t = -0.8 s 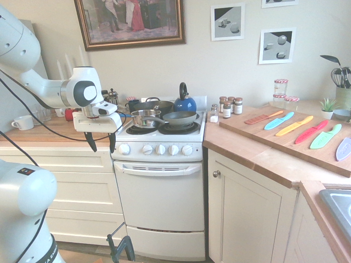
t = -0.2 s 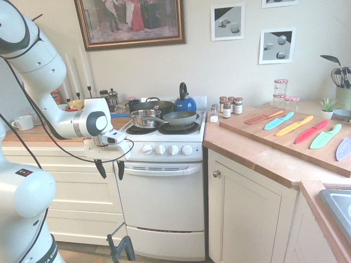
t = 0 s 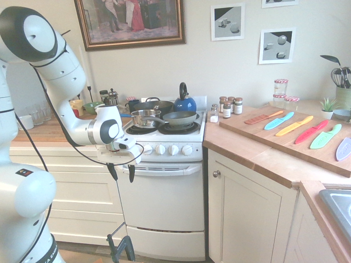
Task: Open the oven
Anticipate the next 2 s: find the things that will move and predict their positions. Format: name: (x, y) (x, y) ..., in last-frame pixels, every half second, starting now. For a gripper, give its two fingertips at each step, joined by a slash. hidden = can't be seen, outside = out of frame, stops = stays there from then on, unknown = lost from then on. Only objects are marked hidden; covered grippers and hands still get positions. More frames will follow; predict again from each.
white oven door: (161, 196) (161, 196) (161, 196) (158, 202) (156, 207)
robot gripper: (116, 180)/(132, 182) (131, 168)/(145, 170) (134, 169)/(149, 170) (150, 193)/(166, 193) (155, 207)/(172, 209)

